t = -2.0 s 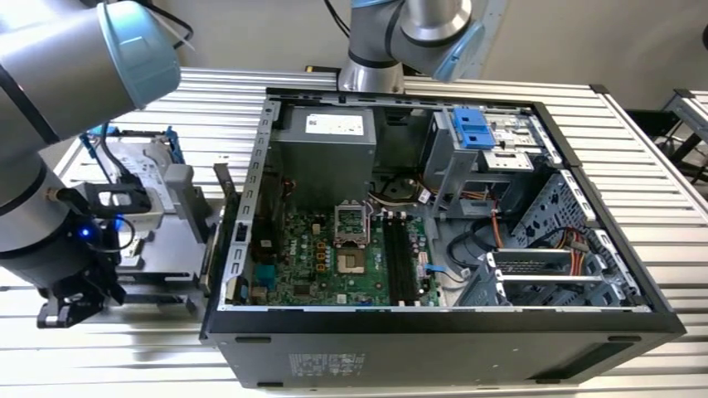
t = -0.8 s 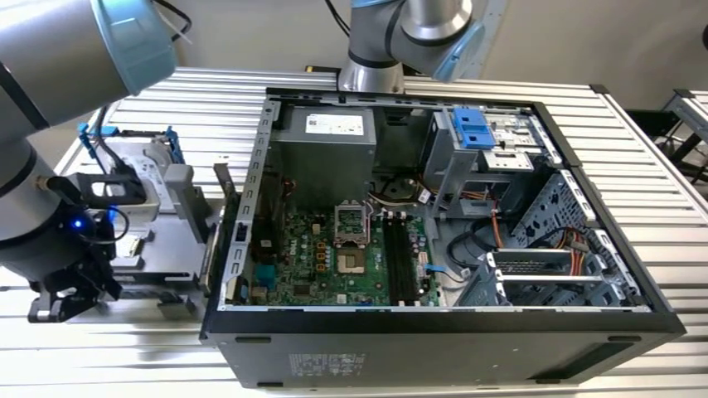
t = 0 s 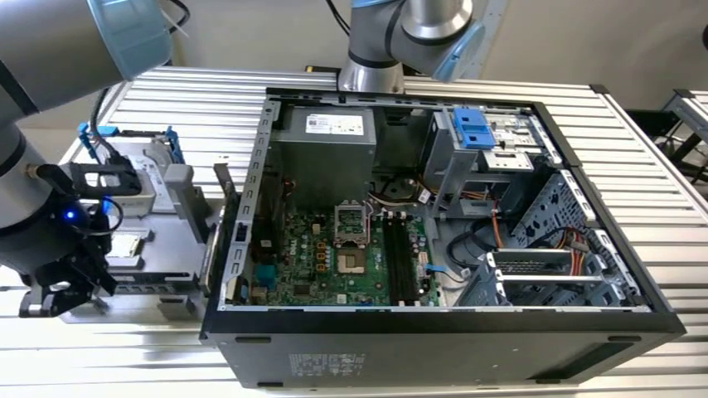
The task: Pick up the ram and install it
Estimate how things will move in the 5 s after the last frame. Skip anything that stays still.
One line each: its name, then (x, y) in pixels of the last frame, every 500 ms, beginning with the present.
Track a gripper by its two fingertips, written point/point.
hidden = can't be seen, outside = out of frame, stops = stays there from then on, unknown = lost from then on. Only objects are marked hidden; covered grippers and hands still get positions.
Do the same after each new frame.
RAM stick: (127, 290) (126, 287) (124, 286) (122, 286) (120, 283) (117, 280) (114, 276) (112, 272) (110, 270) (108, 268) (105, 265)
gripper: (104, 287)/(104, 287) (101, 285)/(101, 285) (99, 287)/(99, 287) (96, 287)/(96, 287) (94, 283)/(94, 283) (93, 279)/(93, 279) (92, 274)/(92, 274) (89, 270)/(89, 270) (87, 268)/(87, 268) (84, 266)/(84, 266) (80, 264)/(80, 264)

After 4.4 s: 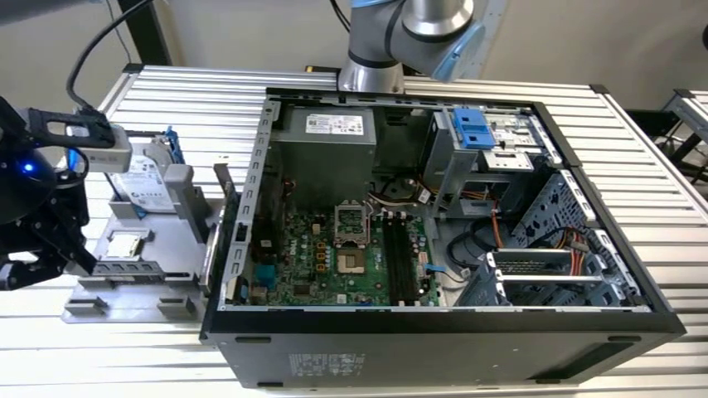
RAM stick: (108, 269) (106, 266) (103, 262) (100, 259) (95, 254) (90, 247) (85, 241) (78, 233) (70, 225) (62, 217) (53, 209)
gripper: (84, 266)/(84, 266) (80, 265)/(80, 265) (79, 263)/(79, 263) (76, 258)/(76, 258) (73, 252)/(73, 252) (67, 246)/(67, 246) (62, 239)/(62, 239) (56, 232)/(56, 232) (48, 223)/(48, 223) (41, 214)/(41, 214) (34, 207)/(34, 207)

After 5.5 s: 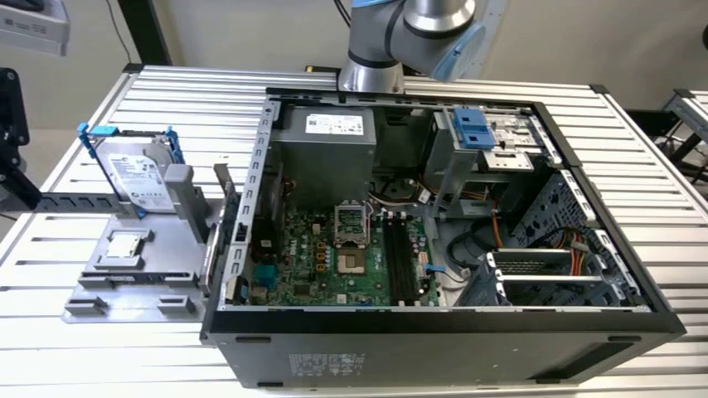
RAM stick: (43, 203) (43, 203) (50, 203) (61, 203) (75, 203) (90, 203) (104, 202) (120, 202) (136, 201) (153, 200) (169, 199)
gripper: (28, 201)/(28, 201) (28, 201)/(28, 201) (32, 200)/(32, 200) (46, 201)/(46, 201) (64, 201)/(64, 201) (79, 201)/(79, 201) (95, 201)/(95, 201) (110, 201)/(110, 201) (124, 199)/(124, 199) (142, 198)/(142, 198) (159, 197)/(159, 197)

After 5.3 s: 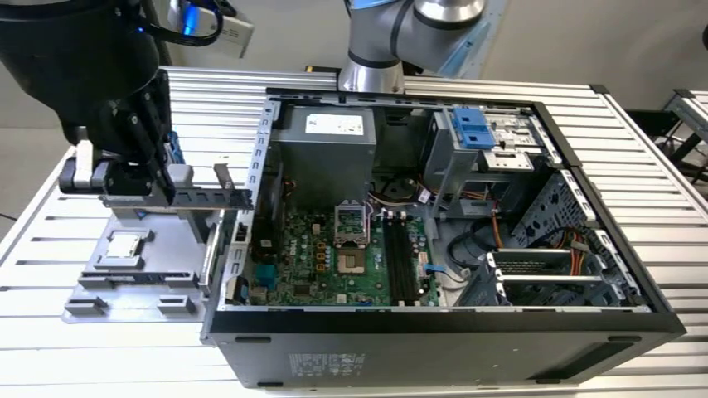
RAM stick: (177, 199) (191, 198) (207, 197) (223, 197) (240, 196) (257, 195) (274, 195) (294, 195) (314, 194) (336, 194) (359, 194)
gripper: (169, 197)/(169, 197) (185, 196)/(185, 196) (201, 196)/(201, 196) (216, 195)/(216, 195) (232, 195)/(232, 195) (249, 195)/(249, 195) (268, 195)/(268, 195) (288, 195)/(288, 195) (307, 195)/(307, 195) (327, 195)/(327, 195) (348, 195)/(348, 195)

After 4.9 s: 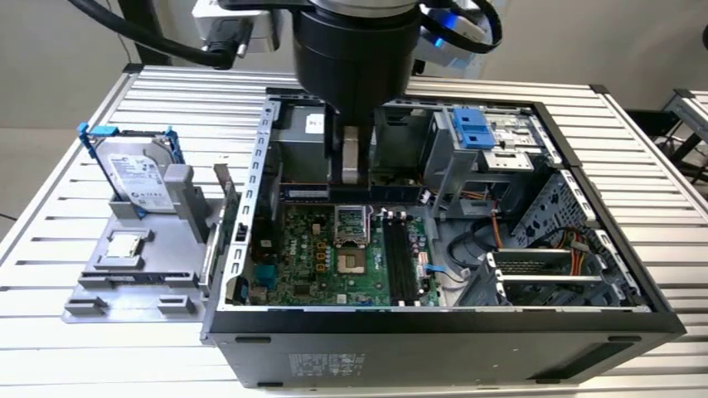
RAM stick: (355, 193) (375, 194) (394, 195) (414, 195) (426, 195) (439, 195) (461, 195) (474, 196) (477, 193) (477, 188) (471, 175)
gripper: (343, 195)/(343, 195) (365, 196)/(365, 196) (384, 196)/(384, 196) (401, 196)/(401, 196) (413, 196)/(413, 196) (427, 197)/(427, 197) (445, 197)/(445, 197) (461, 197)/(461, 197) (463, 197)/(463, 197) (462, 191)/(462, 191) (457, 177)/(457, 177)

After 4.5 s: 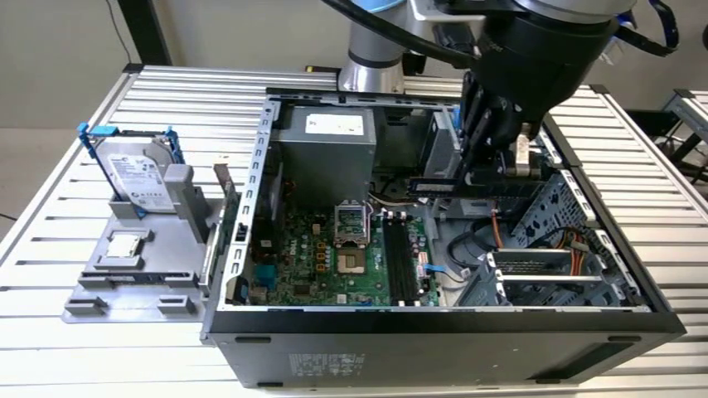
RAM stick: (477, 188) (471, 175) (465, 162) (461, 149) stops
gripper: (462, 191)/(462, 191) (457, 177)/(457, 177) (453, 164)/(453, 164) (449, 152)/(449, 152) stops

